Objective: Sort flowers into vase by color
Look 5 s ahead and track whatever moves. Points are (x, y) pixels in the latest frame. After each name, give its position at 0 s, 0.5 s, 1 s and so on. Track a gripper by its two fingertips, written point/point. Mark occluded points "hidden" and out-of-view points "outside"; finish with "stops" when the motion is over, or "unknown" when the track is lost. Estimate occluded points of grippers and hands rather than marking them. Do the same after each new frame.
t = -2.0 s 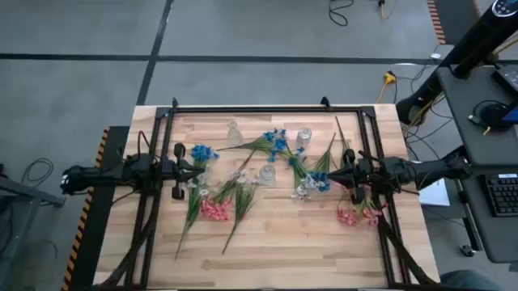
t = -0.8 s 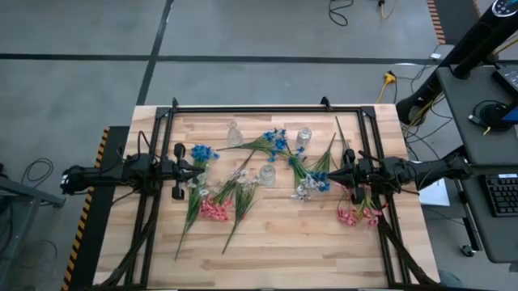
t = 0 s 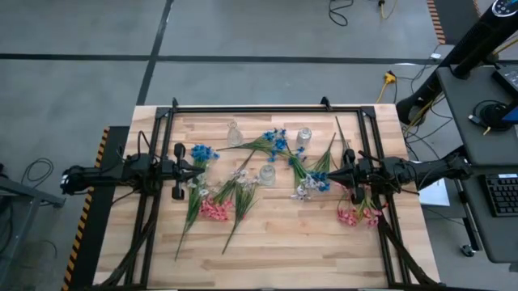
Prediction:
robot's left gripper: (205, 171)/(205, 171) (205, 171)/(205, 171) (205, 171)/(205, 171) (194, 161)/(194, 161) (203, 164)/(203, 164) (204, 174)/(204, 174) (189, 199)/(189, 200) (180, 212)/(189, 216) (184, 217)/(191, 219) stops

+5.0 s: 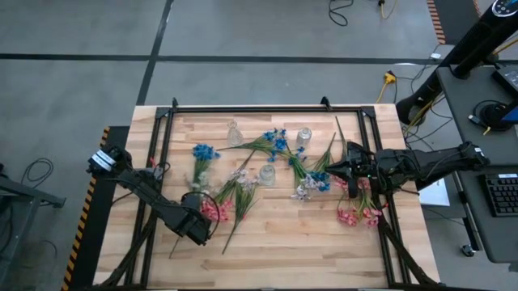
white flower bunch: (193, 205) (191, 201) (187, 198) (199, 197) (226, 192) (264, 184) (261, 141) (221, 99) (219, 88) (227, 82) (227, 82)
robot's left gripper: (187, 218)/(187, 219) (182, 215)/(182, 215) (175, 212)/(175, 212) (185, 220)/(185, 220) (221, 200)/(221, 200) (249, 178)/(249, 178) (252, 142)/(252, 142) (231, 113)/(231, 113) (227, 103)/(227, 103) (233, 98)/(233, 98) (230, 99)/(230, 99)
robot's right gripper: (322, 172)/(322, 171) (322, 172)/(322, 171) (322, 172)/(322, 171) (322, 172)/(322, 171) (322, 172)/(322, 171) (322, 172)/(322, 171) (321, 167)/(321, 166) stops

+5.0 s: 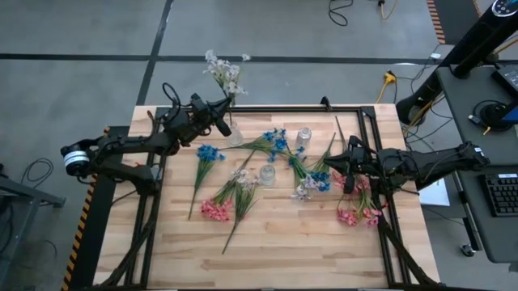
white flower bunch: (227, 82) (226, 83) (228, 83) (229, 84) (229, 85) (229, 85) (229, 86) (230, 92) (229, 103) (223, 107) (217, 112)
robot's left gripper: (230, 99)/(230, 99) (231, 99)/(231, 99) (232, 100)/(232, 100) (232, 101)/(232, 101) (232, 101)/(232, 101) (232, 101)/(232, 101) (232, 102)/(232, 102) (232, 103)/(233, 104) (230, 105)/(233, 108) (221, 111)/(225, 115) (213, 114)/(220, 121)

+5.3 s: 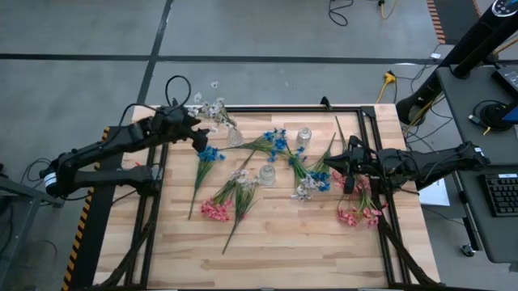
robot's left gripper: (201, 122)/(209, 130) (210, 129)/(216, 139) (210, 125)/(218, 134) (217, 123)/(226, 134) (225, 120)/(234, 131) (220, 116)/(231, 124) (225, 114)/(232, 120) (226, 116)/(228, 117) (226, 115)/(231, 120) (225, 117)/(234, 125) (215, 123)/(225, 131)

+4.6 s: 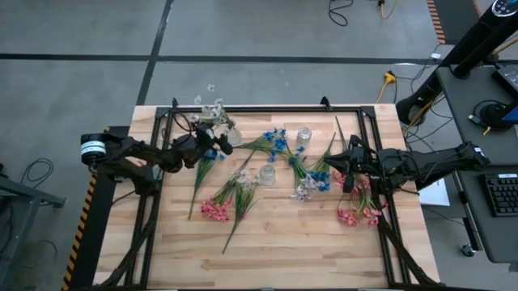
blue flower bunch: (204, 170) (204, 170) (204, 170) (204, 170) (203, 170) (202, 170) (201, 171) (196, 161) (191, 151) (191, 143) (208, 140)
robot's left gripper: (222, 116)/(232, 123) (213, 126)/(222, 134) (198, 154)/(207, 162) (192, 166)/(203, 171) (193, 173)/(204, 179) (197, 177)/(201, 180) (195, 179)/(196, 180) (188, 172)/(189, 172) (181, 159)/(182, 160) (178, 155)/(179, 156) (166, 125)/(167, 126)
robot's right gripper: (320, 162)/(321, 161) (320, 162)/(321, 161) (320, 166)/(320, 165) (315, 169)/(315, 168) (309, 172)/(310, 171) stops

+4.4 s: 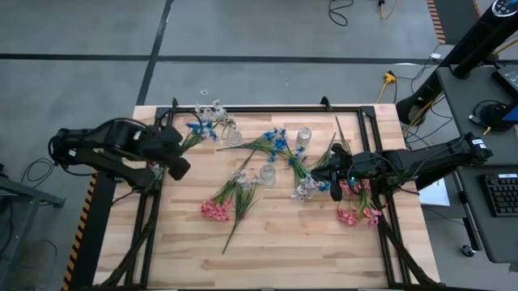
blue flower bunch: (188, 143) (205, 140) (222, 138) (239, 135) (262, 163) (284, 170) (301, 167) (301, 166) (300, 156) (302, 130) (293, 128)
robot's left gripper: (180, 152)/(181, 153) (167, 136)/(168, 137) (196, 118)/(196, 119) (232, 147)/(232, 148) (248, 170)/(248, 171) (275, 184)/(275, 185) (288, 175)/(288, 176) (290, 174)/(290, 175) (282, 167)/(285, 174) (249, 165)/(253, 176) (240, 184)/(242, 194)
robot's right gripper: (311, 173)/(311, 172) (310, 172)/(310, 171) (309, 170)/(309, 169) (307, 165)/(307, 164) (305, 167)/(305, 158) (296, 181)/(294, 166) (286, 187)/(283, 173) (279, 182)/(277, 173) (279, 177)/(279, 176) (289, 138)/(289, 137) (275, 157)/(275, 156)

